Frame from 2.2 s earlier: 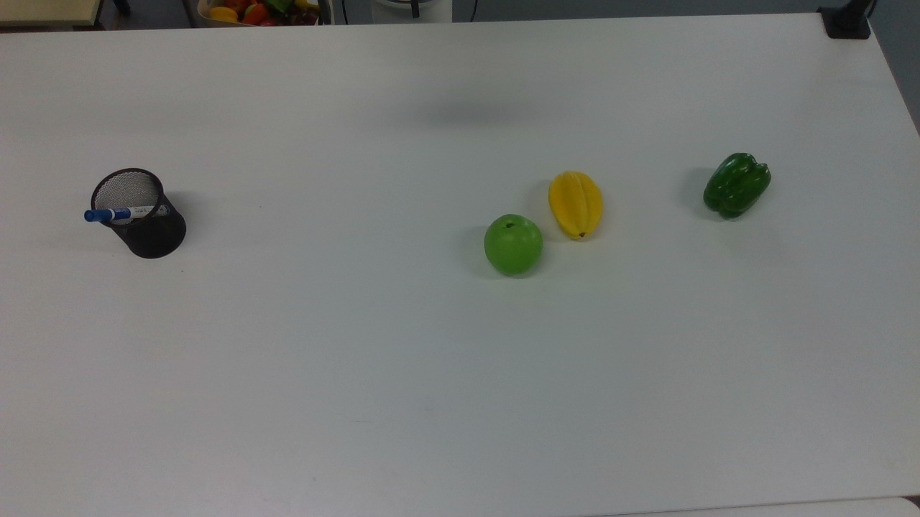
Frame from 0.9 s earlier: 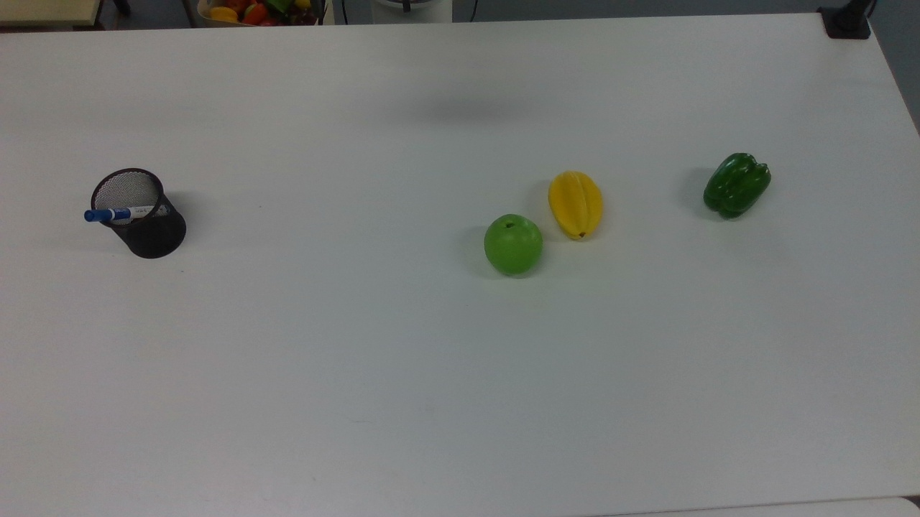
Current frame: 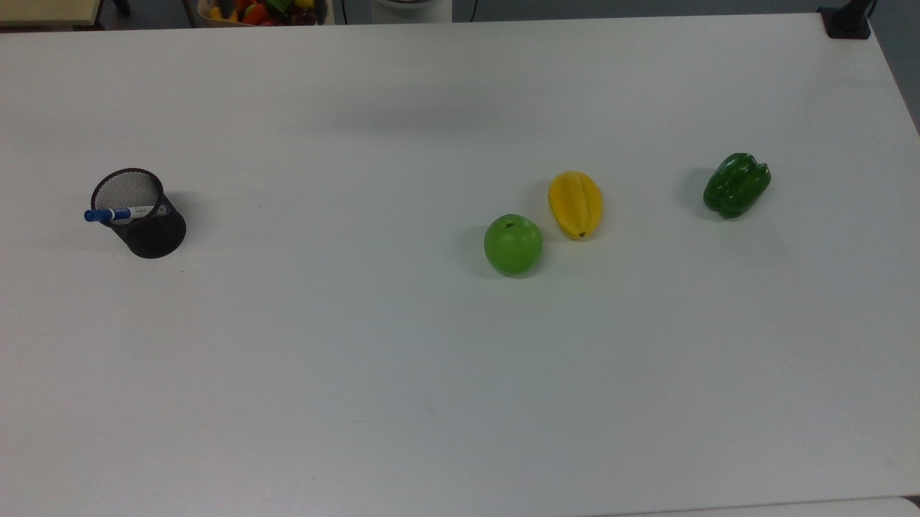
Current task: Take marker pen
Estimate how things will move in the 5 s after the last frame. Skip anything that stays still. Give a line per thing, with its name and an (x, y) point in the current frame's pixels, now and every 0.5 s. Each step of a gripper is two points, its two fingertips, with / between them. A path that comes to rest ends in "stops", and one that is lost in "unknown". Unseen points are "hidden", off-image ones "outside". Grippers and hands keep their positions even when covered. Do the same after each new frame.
blue and white marker pen: (126, 213) (126, 213) (126, 213) (126, 213) (126, 213) (126, 213) (126, 213) (126, 213) (121, 211) (92, 195) (74, 137)
gripper: (228, 15)/(313, 20) (137, 22)/(206, 44) (89, 89)/(138, 112) (62, 136)/(103, 160) (68, 176)/(101, 197) (74, 199)/(107, 219) (68, 216)/(102, 235) (77, 224)/(102, 239) (83, 229)/(94, 236) (52, 211)/(64, 217) (7, 135)/(18, 142)

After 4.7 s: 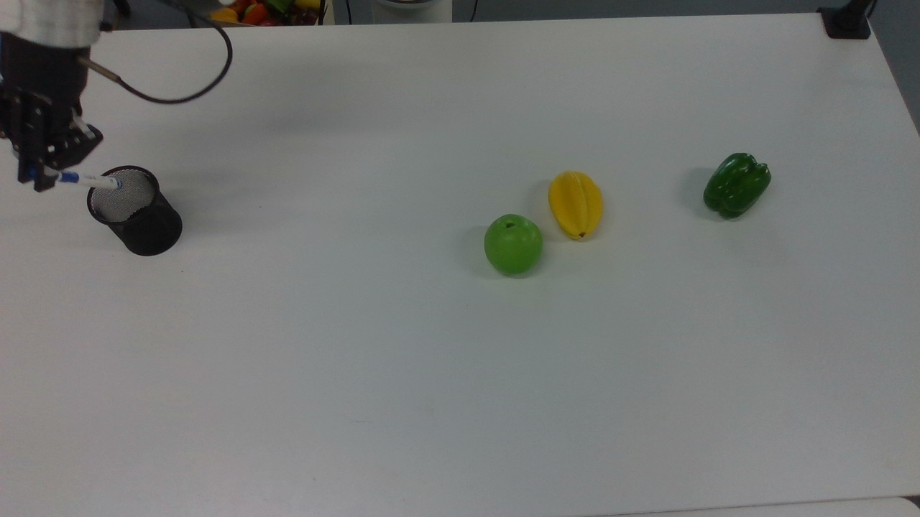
blue and white marker pen: (72, 178) (88, 108) (227, 48) (375, 11) (441, 32) (471, 91) (477, 136) (477, 156) (479, 161) stops
gripper: (27, 184)/(39, 191) (27, 102)/(39, 108) (175, 49)/(189, 51) (338, 32)/(353, 31) (439, 80)/(453, 79) (474, 147)/(486, 146) (483, 193)/(495, 192) (483, 211)/(494, 210) (481, 215)/(497, 213) (458, 213)/(517, 206) (427, 166)/(493, 161)

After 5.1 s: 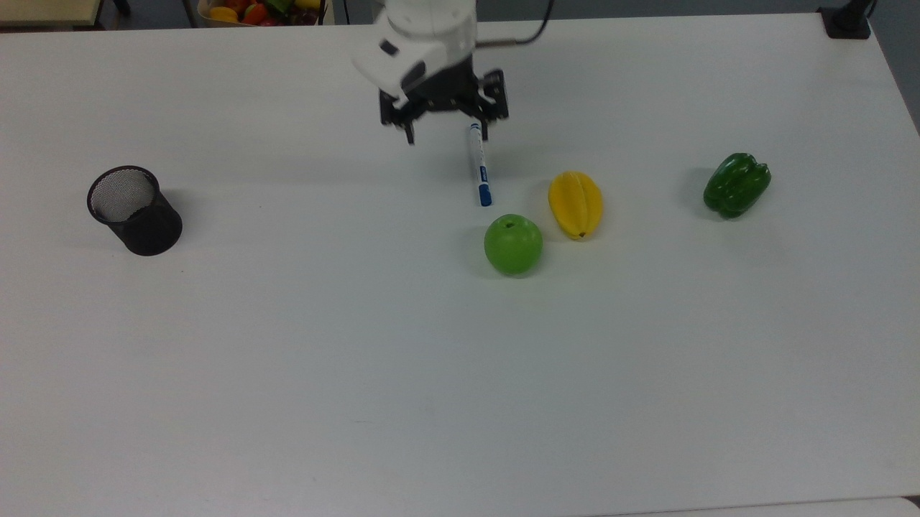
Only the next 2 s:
gripper: (416, 148)/(484, 145) (335, 17)/(413, 21) outside outside (289, 5)/(372, 2)

